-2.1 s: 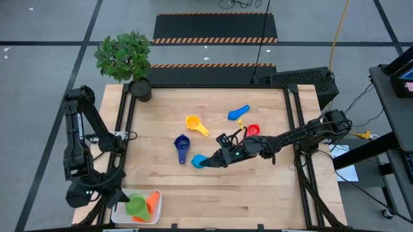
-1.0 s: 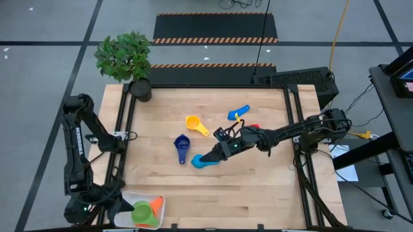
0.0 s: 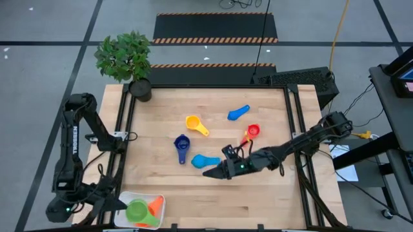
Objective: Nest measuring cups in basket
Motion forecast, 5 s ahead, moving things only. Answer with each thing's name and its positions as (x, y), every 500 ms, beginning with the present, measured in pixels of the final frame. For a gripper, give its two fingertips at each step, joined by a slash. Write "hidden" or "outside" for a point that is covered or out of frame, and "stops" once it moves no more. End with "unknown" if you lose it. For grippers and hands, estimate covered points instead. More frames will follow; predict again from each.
green measuring cup: (141, 213) (148, 193) (149, 184) (148, 170) (151, 155) (156, 145) (158, 141) (161, 142) (173, 146) (186, 140) (191, 139)
robot's left gripper: (127, 208)/(127, 208) (131, 192)/(131, 193) (131, 184)/(131, 184) (130, 170)/(130, 170) (131, 150)/(131, 150) (137, 145)/(137, 145) (140, 142)/(140, 142) (141, 140)/(139, 142) (142, 151)/(139, 155) (137, 189)/(134, 195) (134, 217)/(133, 221)
robot's right gripper: (203, 173)/(202, 174) (199, 179)/(200, 177) (191, 170)/(192, 167) (179, 179)/(179, 176) (175, 160)/(175, 158) (173, 145)/(173, 143) (172, 142)/(172, 142) (172, 145)/(172, 145) (189, 145)/(189, 145) (205, 140)/(205, 140) (202, 139)/(202, 139)

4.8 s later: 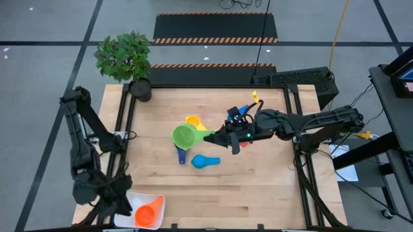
green measuring cup: (191, 137) (190, 140) (190, 141) (190, 146) (190, 147) (189, 150) (180, 167) (179, 166) (180, 161) (180, 159) (180, 156)
orange measuring cup: (148, 212) (148, 212) (148, 212) (147, 210) (141, 204) stops
robot's left gripper: (132, 211)/(131, 216) (135, 220)/(135, 222) (141, 217)/(141, 218) (140, 206)/(140, 206) (138, 197)/(138, 198) (138, 193)/(138, 193) (142, 174)/(141, 175) (145, 163)/(140, 166) (153, 153)/(149, 156) (160, 152)/(157, 155) (163, 150)/(159, 152)
robot's right gripper: (203, 138)/(203, 138) (202, 141)/(202, 141) (202, 142)/(202, 142) (203, 148)/(203, 148) (203, 148)/(203, 148) (202, 155)/(202, 155) (193, 172)/(193, 172) (190, 174)/(190, 174) (192, 169)/(192, 169) (190, 163)/(190, 163) (190, 163)/(190, 163)

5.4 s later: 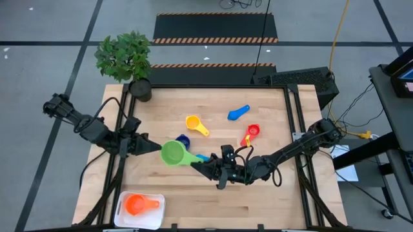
green measuring cup: (180, 154) (171, 161) (156, 177) (146, 193) (138, 203) (135, 207) stops
robot's left gripper: (163, 148)/(162, 148) (156, 155)/(155, 155) (142, 169)/(142, 169) (132, 188)/(132, 188) (124, 200)/(124, 200) (123, 197)/(123, 197) (124, 201)/(124, 201) (122, 202)/(122, 203) (124, 201)/(124, 203) (118, 212)/(117, 214) (122, 222)/(119, 225)
robot's right gripper: (190, 163)/(190, 163) (191, 167)/(190, 164) (193, 174)/(193, 169) (192, 169)/(192, 165) (188, 163)/(188, 160) (187, 160)/(187, 158) (188, 162)/(188, 160) (188, 162)/(188, 161) (188, 164)/(188, 163) stops

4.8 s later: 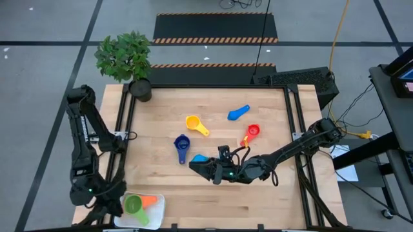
green measuring cup: (136, 208) (136, 208) (136, 208) (136, 208) (136, 207) (137, 205) (138, 202) stops
robot's left gripper: (122, 214)/(121, 217) (128, 224)/(126, 227) (131, 221)/(129, 225) (132, 222)/(131, 223) (139, 220)/(138, 220) (143, 215)/(143, 215) (146, 212)/(145, 212) (147, 208)/(147, 208) (147, 208)/(147, 209) (149, 203)/(149, 204) (163, 179)/(163, 179)
robot's right gripper: (189, 165)/(189, 163) (188, 166)/(189, 164) (188, 169)/(188, 167) (189, 173)/(189, 170) (191, 179)/(191, 176) (192, 178)/(192, 176) (192, 177)/(192, 174) (192, 176)/(192, 174) (192, 172)/(192, 170) (187, 173)/(192, 173) (184, 145)/(189, 145)

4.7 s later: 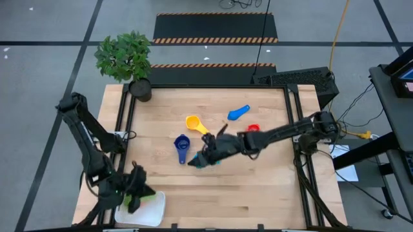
robot's left gripper: (155, 194)/(155, 194) (167, 169)/(167, 169) (162, 146)/(163, 146) (155, 145)/(155, 145) (153, 148)/(153, 149) (152, 149)/(152, 149) (152, 149)/(152, 150) (152, 149)/(152, 149) (147, 142)/(147, 143) (151, 148)/(153, 150) (162, 145)/(164, 148)
robot's right gripper: (187, 164)/(192, 163) (184, 141)/(189, 142) (187, 148)/(194, 150) (186, 152)/(193, 155) (179, 155)/(187, 159) (177, 155)/(185, 158) (179, 154)/(184, 155) (179, 150)/(179, 150) (175, 149)/(176, 149) (182, 149)/(184, 149) (189, 151)/(190, 150)

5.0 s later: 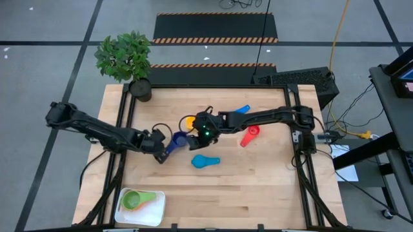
navy blue measuring cup: (177, 142) (180, 141) (183, 140) (184, 140) (184, 141) (184, 141) (184, 141) (184, 141) (184, 140) (184, 141) (184, 155)
robot's left gripper: (162, 145)/(164, 148) (179, 150)/(181, 152) (173, 148)/(175, 150) (170, 139)/(172, 140) (171, 139)/(173, 140) (171, 141)/(173, 143) (173, 141)/(175, 143) (173, 141)/(175, 142) (173, 141)/(175, 142) (173, 142)/(175, 142) (167, 140)/(169, 140)
robot's right gripper: (189, 151)/(190, 150) (205, 149)/(207, 148) (199, 146)/(206, 143) (201, 148)/(208, 144) (193, 148)/(200, 145) (192, 146)/(198, 143) (195, 149)/(200, 146) (192, 151)/(197, 148) (191, 151)/(192, 150) (190, 150)/(190, 150) (189, 161)/(189, 161)

